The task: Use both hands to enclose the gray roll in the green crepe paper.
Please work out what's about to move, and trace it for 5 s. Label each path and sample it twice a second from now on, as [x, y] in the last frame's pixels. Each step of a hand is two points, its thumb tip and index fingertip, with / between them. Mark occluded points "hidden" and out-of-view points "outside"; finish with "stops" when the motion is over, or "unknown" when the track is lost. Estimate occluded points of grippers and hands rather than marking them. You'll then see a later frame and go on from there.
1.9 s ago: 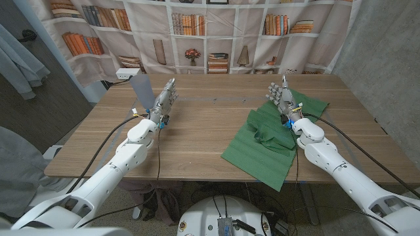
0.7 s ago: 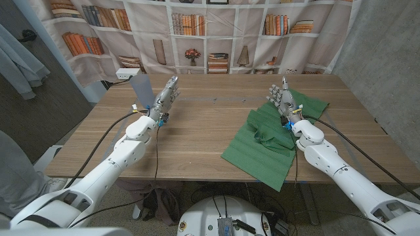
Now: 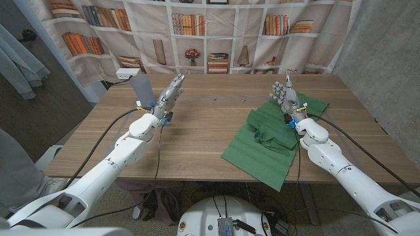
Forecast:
left robot hand: [183, 75]/[180, 79] [185, 74]/[180, 71] [185, 74]/[177, 68] [184, 74]/[173, 65] [183, 75]/[172, 64] [182, 78]/[169, 64] [177, 80]/[164, 66] [171, 81]/[159, 67] [165, 81]/[154, 64] [159, 81]/[148, 62] [154, 80]/[145, 62]

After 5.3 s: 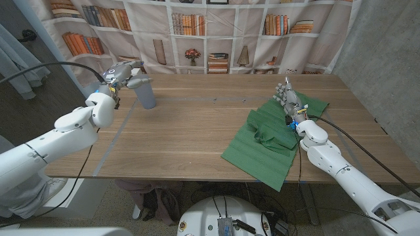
left robot hand: [151, 80]/[144, 63] [149, 81]/[143, 65] [147, 84]/[142, 68] [144, 85]/[141, 70] [145, 87]/[142, 73] [146, 90]/[143, 77] [147, 92]/[144, 79] [148, 92]/[144, 80] [148, 92]/[145, 79] [149, 92]/[146, 80] [151, 96]/[149, 82]

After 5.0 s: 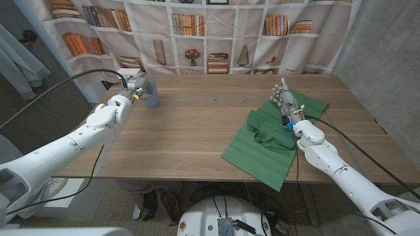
gray roll: [148, 90] [157, 92] [166, 79] [171, 70] [175, 69] [180, 69] [183, 70] [185, 71] [187, 72] [190, 73] [195, 73]
left robot hand: [151, 96]/[149, 82] [158, 96]/[157, 82] [164, 85]/[160, 73] [168, 79]/[159, 68] [173, 77]/[161, 70] [179, 77]/[164, 72] [182, 78]/[167, 74] [183, 79]/[169, 75] [185, 80]/[170, 76] [188, 81]/[174, 77] [192, 81]/[179, 77]
right robot hand: [283, 79]/[276, 86] [284, 79]/[277, 86] [285, 79]/[278, 87] [286, 80]/[279, 87] [287, 80]/[280, 88] [288, 81]/[282, 88] [289, 81]/[284, 87] [289, 81]/[284, 87] [287, 83]/[283, 89] [287, 87]/[291, 87] [283, 92]/[290, 88]

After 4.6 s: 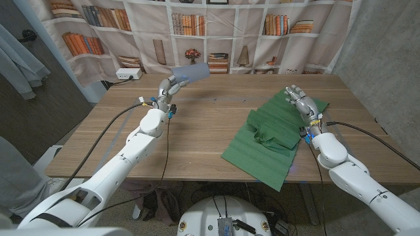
gray roll: [191, 73] [196, 73] [200, 73] [205, 73] [207, 73] [208, 73] [209, 73] [208, 73] [207, 73] stops
left robot hand: [189, 81]/[175, 77] [193, 81]/[179, 77] [198, 81]/[184, 76] [201, 80]/[189, 75] [204, 80]/[191, 75] [205, 79]/[192, 74] [205, 79]/[193, 74] [205, 79]/[193, 74] [204, 80]/[192, 74] [202, 80]/[190, 75] [201, 81]/[188, 76]
right robot hand: [287, 88]/[293, 86] [283, 92]/[289, 88] [278, 97]/[285, 90] [274, 101]/[278, 95] [269, 105]/[276, 97] [264, 111]/[271, 101] [260, 117]/[266, 106] [255, 121]/[262, 109] [251, 123]/[259, 111] [249, 125]/[257, 113] [247, 127]/[255, 114]

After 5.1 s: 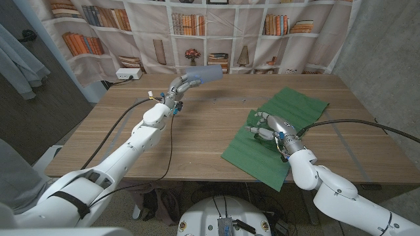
gray roll: [204, 74] [201, 75] [201, 76] [201, 76] [201, 77] [204, 78] [206, 78] [209, 76] [214, 74] [222, 72] hidden
green crepe paper: [273, 135] [273, 135] [273, 135] [274, 135] [275, 136] [273, 134] [270, 130] [266, 124] [261, 119] [258, 115] [255, 111]
left robot hand: [200, 81]/[188, 76] [198, 83]/[185, 77] [198, 83]/[184, 78] [198, 84]/[185, 79] [198, 85]/[185, 80] [200, 86]/[187, 80] [202, 85]/[189, 80] [205, 83]/[193, 77] [210, 80]/[198, 74] [216, 79]/[205, 72] [222, 80]/[212, 73]
right robot hand: [246, 128]/[255, 115] [247, 130]/[254, 118] [251, 133]/[254, 120] [254, 134]/[253, 124] [257, 134]/[252, 128] [261, 123]/[256, 116] [265, 112]/[260, 105] [265, 103]/[259, 96] [261, 97]/[254, 89] [256, 89]/[250, 83] [253, 82]/[247, 75]

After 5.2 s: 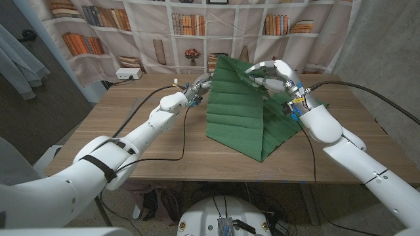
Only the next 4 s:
green crepe paper: [254, 109] [253, 107] [251, 105] [251, 102] [251, 100] [254, 99] [258, 98] [260, 99] [260, 102]
left robot hand: [224, 81]/[215, 74] [226, 82]/[216, 75] [226, 83]/[216, 76] [225, 85]/[215, 77] [225, 85]/[215, 77] [225, 85]/[216, 77] [230, 86]/[220, 78] [234, 88]/[224, 80] [233, 88]/[223, 80]
right robot hand: [251, 79]/[245, 72] [249, 73]/[242, 66] [246, 66]/[239, 59] [245, 58]/[237, 50] [245, 50]/[237, 43] [249, 45]/[241, 39] [252, 41]/[244, 34] [253, 44]/[245, 37] [254, 52]/[248, 45]

